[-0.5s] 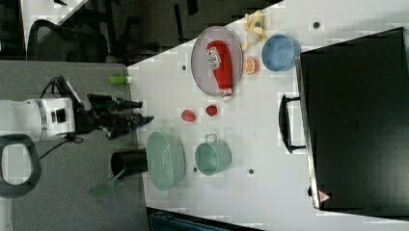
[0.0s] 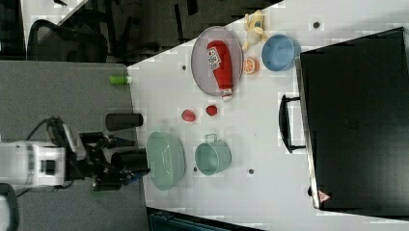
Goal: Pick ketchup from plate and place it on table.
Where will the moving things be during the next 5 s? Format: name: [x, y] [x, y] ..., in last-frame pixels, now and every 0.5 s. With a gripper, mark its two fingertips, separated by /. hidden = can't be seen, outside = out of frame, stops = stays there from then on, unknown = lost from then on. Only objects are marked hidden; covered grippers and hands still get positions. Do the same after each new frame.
red ketchup bottle: [220, 67] [220, 67] [220, 67] [220, 67] [220, 67] [220, 65] [220, 63] [219, 61] [206, 68] [190, 78] [174, 88]
black robot gripper: [150, 170]/[135, 144] [170, 147]/[155, 126] [191, 123]/[174, 108] [208, 103]/[195, 94] [223, 86]/[215, 81] [232, 75]/[223, 72] [234, 68]/[226, 67] [233, 63]/[226, 63] [221, 72]/[213, 71] [206, 83]/[197, 82] [191, 94]/[181, 93]

